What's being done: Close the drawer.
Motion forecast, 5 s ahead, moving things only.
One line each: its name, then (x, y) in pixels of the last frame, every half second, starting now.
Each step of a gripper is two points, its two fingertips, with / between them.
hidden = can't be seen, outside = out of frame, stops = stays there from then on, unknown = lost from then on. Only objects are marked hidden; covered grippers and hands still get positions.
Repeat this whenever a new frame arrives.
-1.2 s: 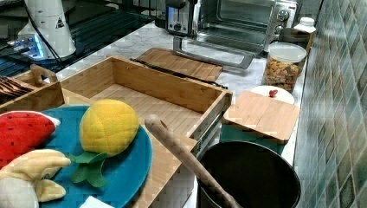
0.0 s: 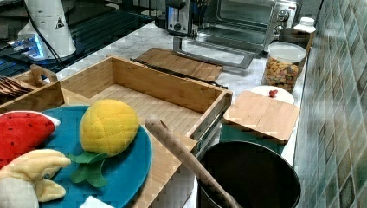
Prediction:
wooden drawer with black handle: (147, 101) (147, 101) (147, 101) (147, 101) (147, 101) (139, 107) (124, 118) (105, 132) (92, 143) stops
black robot gripper: (198, 25)/(200, 24) (190, 41)/(193, 39) (184, 55)/(186, 53) (179, 65)/(181, 63) (174, 75)/(177, 73) (169, 81)/(171, 78) (157, 91)/(159, 89) (139, 104)/(141, 101) (124, 113)/(127, 110) stops

